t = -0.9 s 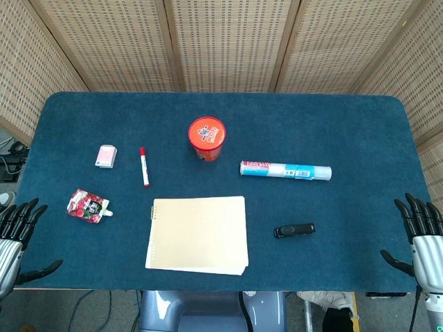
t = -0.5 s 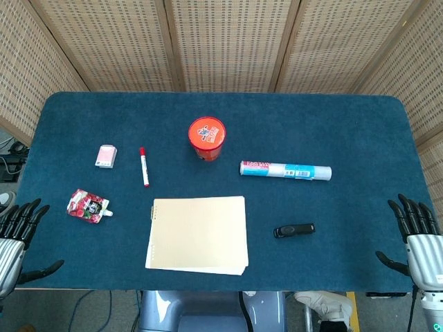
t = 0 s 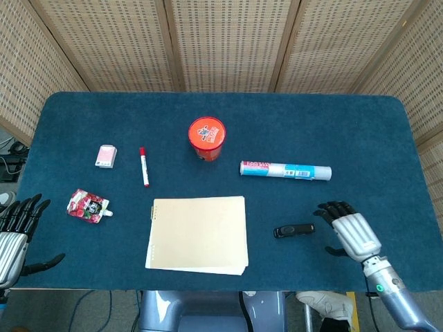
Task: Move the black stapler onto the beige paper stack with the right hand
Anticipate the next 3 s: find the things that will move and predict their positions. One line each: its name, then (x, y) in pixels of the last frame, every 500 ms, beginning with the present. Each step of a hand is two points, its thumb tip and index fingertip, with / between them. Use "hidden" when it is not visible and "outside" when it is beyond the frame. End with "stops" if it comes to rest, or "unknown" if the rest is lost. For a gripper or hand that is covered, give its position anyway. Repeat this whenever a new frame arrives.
black stapler: (294, 230) (294, 230) (294, 230) (274, 224) (232, 219) (202, 231) (198, 234)
left robot hand: (65, 255)/(50, 201) (64, 253)/(49, 199) (63, 251)/(48, 198) (64, 250)/(48, 196) (62, 246)/(47, 193) (58, 240)/(40, 189) (57, 239)/(39, 187)
right robot hand: (326, 248)/(314, 214) (303, 244)/(292, 219) (290, 241)/(282, 221) (268, 233)/(260, 215) (226, 228)/(214, 211) (195, 242)/(183, 230) (189, 243)/(173, 223)

